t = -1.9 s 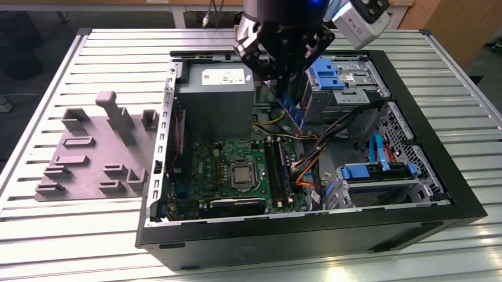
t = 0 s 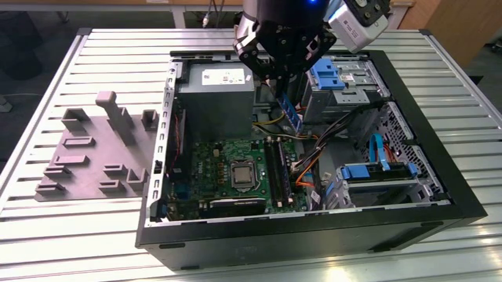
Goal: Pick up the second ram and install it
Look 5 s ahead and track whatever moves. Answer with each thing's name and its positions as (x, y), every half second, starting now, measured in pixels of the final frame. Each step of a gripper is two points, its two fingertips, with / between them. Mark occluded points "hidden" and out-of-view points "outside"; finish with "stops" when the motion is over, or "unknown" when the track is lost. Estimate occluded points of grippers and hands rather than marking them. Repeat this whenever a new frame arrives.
blue RAM stick: (288, 110) (286, 112) (284, 113) (282, 116) (282, 118) (283, 119) (284, 121) (285, 123) (285, 126) stops
gripper: (279, 98)/(277, 98) (279, 98)/(277, 99) (279, 101)/(277, 101) (279, 104)/(276, 104) (279, 107)/(276, 107) (279, 107)/(276, 107) (282, 109)/(279, 109) (283, 113)/(280, 113) stops

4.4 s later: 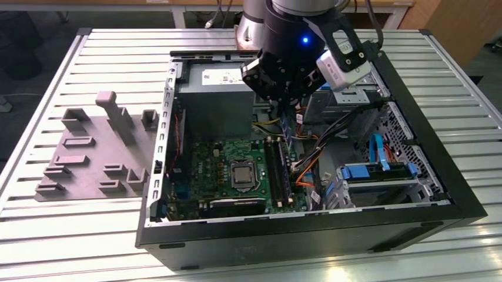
blue RAM stick: (285, 128) (285, 129) (284, 131) (284, 132) (283, 134) (282, 138) (281, 141) (280, 145) (279, 148) (279, 150) (278, 153)
gripper: (282, 116)/(280, 117) (282, 116)/(280, 117) (282, 116)/(280, 117) (282, 118)/(279, 119) (281, 122)/(279, 122) (281, 126)/(278, 126) (280, 129)/(278, 130) (280, 134)/(277, 134) (280, 137)/(277, 137) (279, 140)/(277, 140) (278, 143)/(276, 143)

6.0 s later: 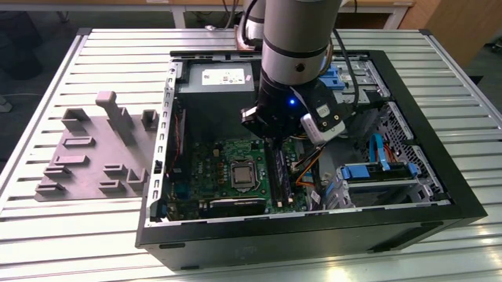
gripper: (277, 148)/(275, 148) (277, 149)/(275, 149) (277, 151)/(275, 151) (277, 153)/(275, 153) (277, 154)/(275, 154) (277, 154)/(275, 154) (277, 154)/(275, 154) (277, 156)/(275, 156) stops

